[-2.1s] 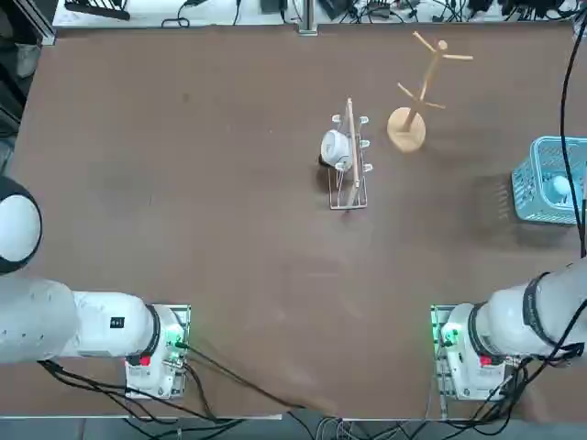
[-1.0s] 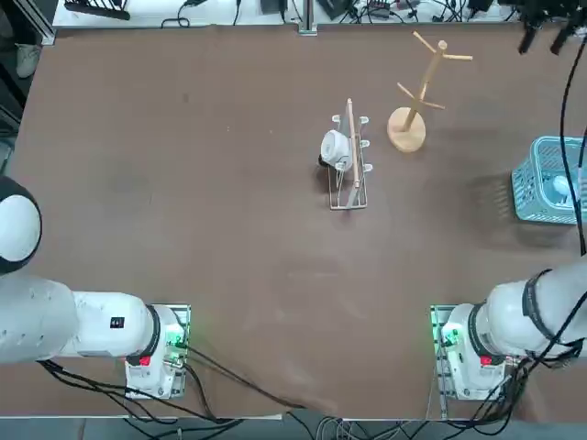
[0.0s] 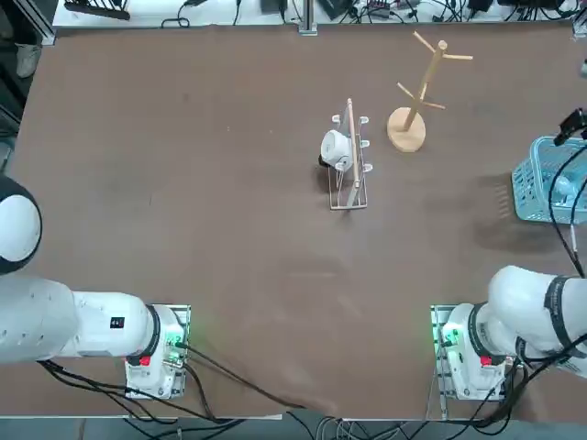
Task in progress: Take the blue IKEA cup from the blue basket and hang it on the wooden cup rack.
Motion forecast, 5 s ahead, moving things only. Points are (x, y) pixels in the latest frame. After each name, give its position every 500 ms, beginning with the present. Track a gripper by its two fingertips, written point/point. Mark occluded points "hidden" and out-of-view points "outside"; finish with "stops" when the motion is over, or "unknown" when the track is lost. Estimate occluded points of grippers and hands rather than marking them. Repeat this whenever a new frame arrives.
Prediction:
right gripper: (557, 143)/(585, 139) (553, 159)/(581, 156) (550, 171)/(576, 167) (545, 176)/(571, 170) (546, 182)/(571, 176) (547, 186)/(571, 180) (547, 188)/(571, 182) (547, 191)/(571, 185) (547, 192)/(568, 186) stops

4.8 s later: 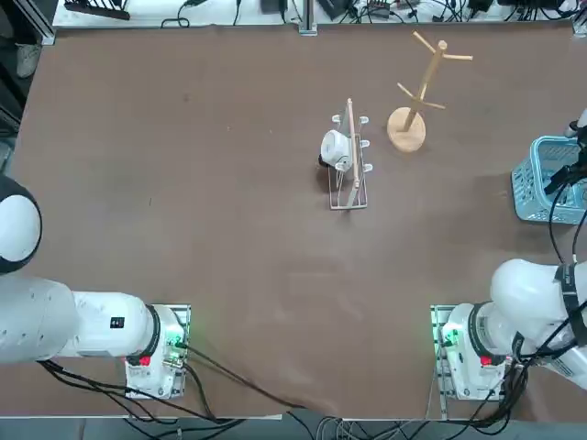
light blue cup: (559, 189) (559, 189) (561, 182) (570, 162) (581, 124) (575, 76) (553, 47) (524, 43) (495, 39) (478, 38) (468, 41)
right gripper: (547, 192)/(563, 186) (547, 192)/(563, 186) (552, 181)/(568, 177) (569, 161)/(583, 158) outside (581, 70)/(585, 73) (558, 39)/(570, 44) (529, 37)/(539, 41) (500, 34)/(509, 37) (482, 32)/(492, 36) (473, 36)/(482, 39)

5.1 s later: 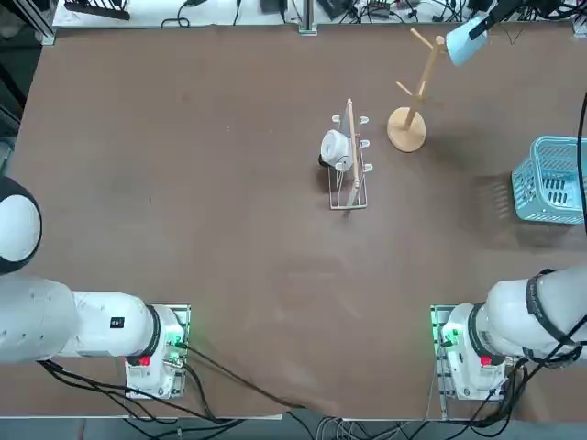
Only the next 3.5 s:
light blue cup: (466, 42) (463, 45) (460, 57) (458, 67) stops
right gripper: (471, 37)/(480, 39) (467, 40)/(477, 42) (466, 40)/(482, 37) (474, 33)/(496, 27) (492, 22)/(517, 20) (506, 18)/(534, 17) (505, 25)/(537, 26) (497, 27)/(531, 30)

